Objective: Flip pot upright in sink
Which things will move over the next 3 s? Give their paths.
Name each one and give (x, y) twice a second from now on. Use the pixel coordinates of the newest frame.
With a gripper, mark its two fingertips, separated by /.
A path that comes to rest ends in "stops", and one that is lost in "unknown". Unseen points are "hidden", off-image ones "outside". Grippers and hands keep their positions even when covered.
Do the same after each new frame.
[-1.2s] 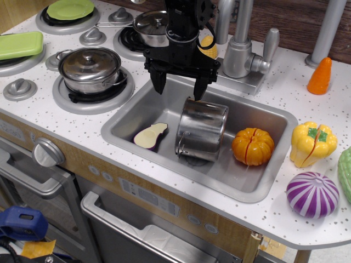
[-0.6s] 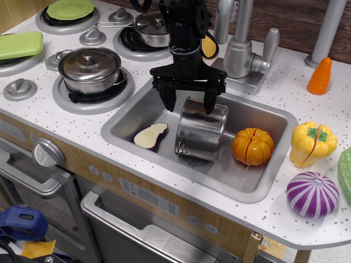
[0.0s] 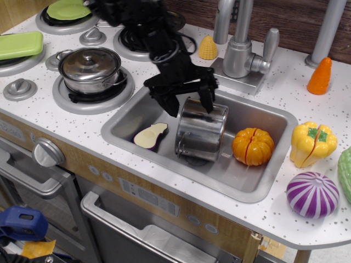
steel pot without lid: (201, 130) (201, 130) (202, 133) (205, 135) (208, 135) (196, 137) (185, 139)
black robot gripper: (175, 117)/(210, 113) (178, 124)/(211, 113) (185, 134)/(216, 120) (198, 131)/(212, 123) (208, 132)/(218, 125) (198, 136)/(214, 132) (189, 140)/(211, 138)

